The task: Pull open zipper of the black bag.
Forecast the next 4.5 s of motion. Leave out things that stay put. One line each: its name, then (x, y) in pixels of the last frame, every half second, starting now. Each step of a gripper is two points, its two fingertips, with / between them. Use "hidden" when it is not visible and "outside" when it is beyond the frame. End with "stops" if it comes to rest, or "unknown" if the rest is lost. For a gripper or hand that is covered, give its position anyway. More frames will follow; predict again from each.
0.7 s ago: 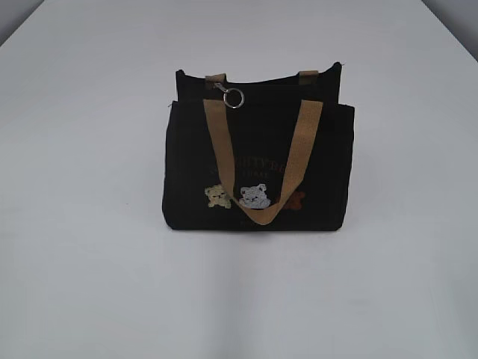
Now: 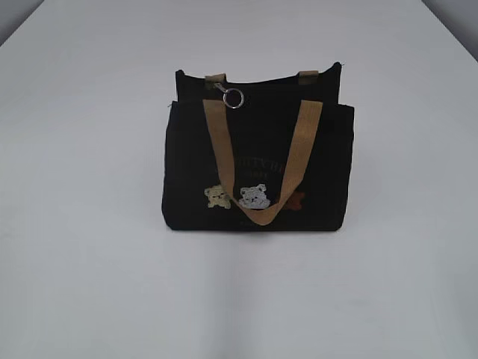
silver ring zipper pull: (231, 96) (231, 96) (231, 96) (231, 96) (251, 96) (346, 92) hidden hidden hidden hidden
left gripper: outside (109, 139)/(90, 114) (147, 144)/(130, 122) (202, 152)/(187, 133) (202, 152)/(187, 133) (188, 161)/(175, 141) (132, 197)/(124, 171) outside outside outside
right gripper: outside outside outside (396, 128)/(397, 143) (238, 80)/(242, 88) (340, 90)/(354, 98) (398, 142)/(446, 148) outside outside outside

